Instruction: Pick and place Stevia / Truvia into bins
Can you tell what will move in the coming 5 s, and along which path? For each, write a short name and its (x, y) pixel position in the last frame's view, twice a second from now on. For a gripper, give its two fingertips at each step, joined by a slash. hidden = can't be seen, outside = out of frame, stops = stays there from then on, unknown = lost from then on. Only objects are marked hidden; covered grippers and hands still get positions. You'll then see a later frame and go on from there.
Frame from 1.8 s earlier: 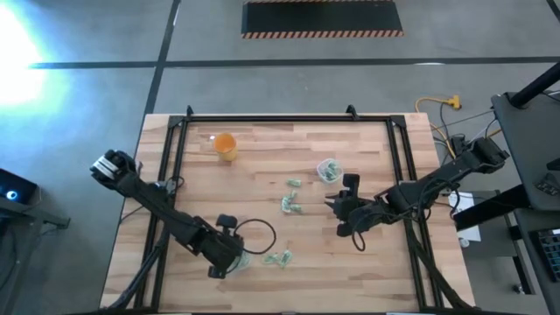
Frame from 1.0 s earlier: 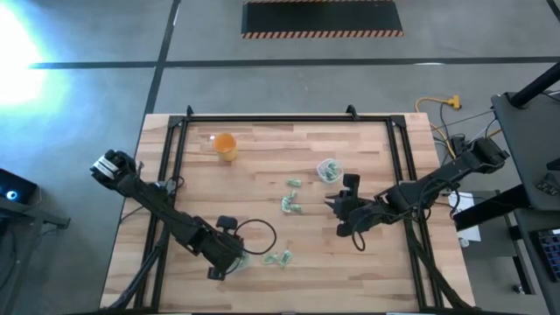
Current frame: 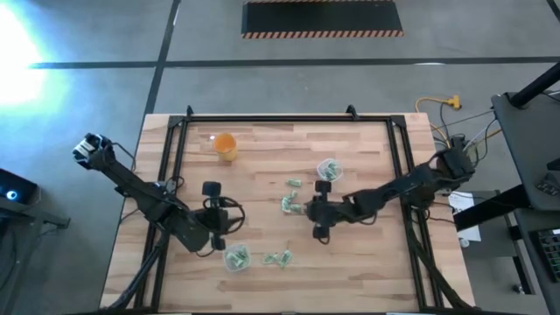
green sweetener packet: (296, 208) (296, 208) (296, 208) (296, 208) (296, 207) (303, 198) (320, 180) (329, 172) stops
robot's right gripper: (304, 209)/(305, 205) (304, 212)/(304, 203) (301, 212)/(301, 203) (301, 211)/(301, 205) (301, 207)/(301, 206) (306, 201)/(306, 200) (331, 175)/(331, 175) (338, 169)/(338, 169) (335, 173)/(335, 173) (334, 175)/(336, 172) (337, 176)/(340, 169)

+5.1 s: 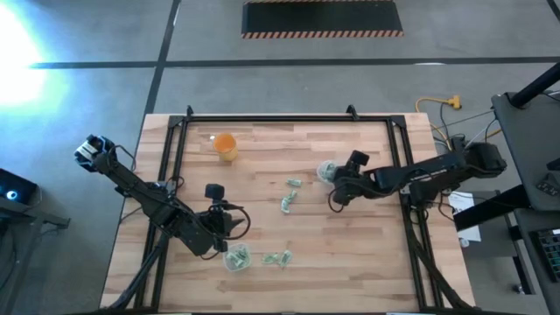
green sweetener packet: (271, 258) (271, 258) (271, 258) hidden hidden hidden hidden hidden hidden hidden (242, 255)
robot's left gripper: (243, 207)/(244, 217) (243, 207)/(244, 217) (246, 216)/(245, 226) (264, 249)/(260, 258) (274, 256)/(270, 264) (270, 248)/(268, 256) (270, 250)/(268, 259) (268, 254)/(268, 256) (275, 249)/(274, 249) (266, 248)/(266, 248) (241, 257)/(241, 257)
robot's right gripper: (336, 175)/(340, 168) (328, 172)/(331, 166) (304, 202)/(304, 196) (306, 215)/(305, 211) (309, 216)/(308, 212) stops

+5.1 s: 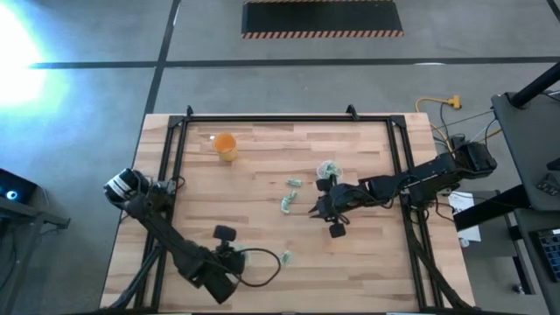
green sweetener packet: (285, 259) (285, 259) (285, 259) (285, 259) (285, 259) (285, 259) (285, 259) (289, 244) (294, 226) (307, 200) (327, 172)
robot's left gripper: (236, 255)/(236, 255) (235, 251)/(235, 252) (232, 241)/(232, 249) (238, 213)/(239, 221) stops
robot's right gripper: (310, 216)/(310, 213) (309, 216)/(309, 213) (308, 230)/(307, 227) (309, 252)/(307, 249) (291, 262)/(289, 259) (286, 264)/(283, 261) (287, 262)/(282, 254) (287, 259)/(285, 255) (289, 245)/(289, 245) (315, 194)/(315, 194) (329, 172)/(329, 172)

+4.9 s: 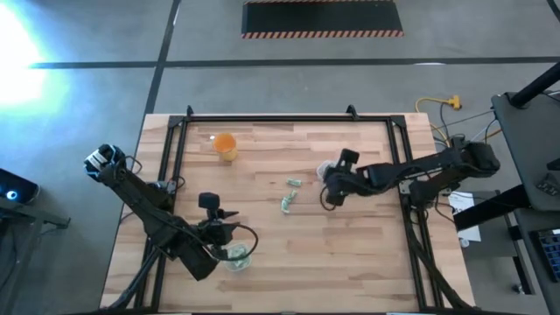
robot's right gripper: (329, 173)/(329, 173) (330, 172)/(330, 172) (329, 174)/(329, 174) (328, 176)/(329, 174) (328, 175)/(331, 169) (304, 196)/(304, 190) (294, 181)/(294, 178) stops

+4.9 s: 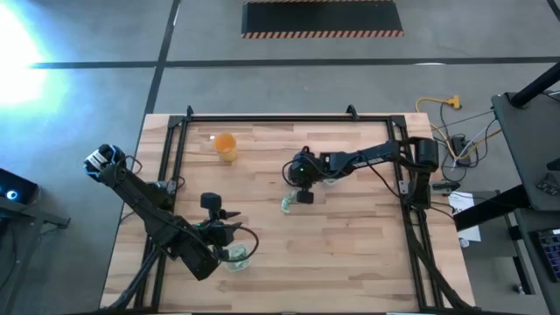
green sweetener packet: hidden hidden (315, 178) (328, 176) hidden hidden hidden hidden hidden hidden hidden
robot's right gripper: (294, 182)/(294, 182) (300, 181)/(300, 181) (315, 176)/(315, 176) (329, 175)/(329, 175) (330, 175)/(330, 175) (328, 176)/(329, 173) (327, 175)/(329, 170) (312, 186)/(312, 182) (298, 202)/(297, 199) (292, 198)/(291, 194) (293, 199)/(292, 194)

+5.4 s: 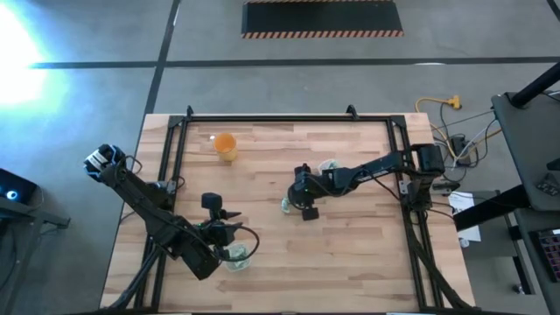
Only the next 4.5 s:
green sweetener packet: (291, 196) (294, 193) (297, 191) hidden hidden hidden hidden (329, 171) stops
robot's left gripper: (241, 213)/(242, 221) (241, 213)/(242, 221) (241, 213)/(242, 221) (241, 213)/(242, 221) (241, 213)/(242, 221) (241, 213)/(242, 221) (250, 197)/(251, 204) (277, 199)/(276, 206) (282, 201)/(280, 208) (284, 202)/(283, 209)
robot's right gripper: (293, 198)/(293, 196) (297, 198)/(297, 197) (300, 190)/(300, 190) (320, 177)/(320, 177) (330, 172)/(330, 172) (330, 172)/(332, 167) (329, 182)/(331, 175) (341, 201)/(341, 196) stops

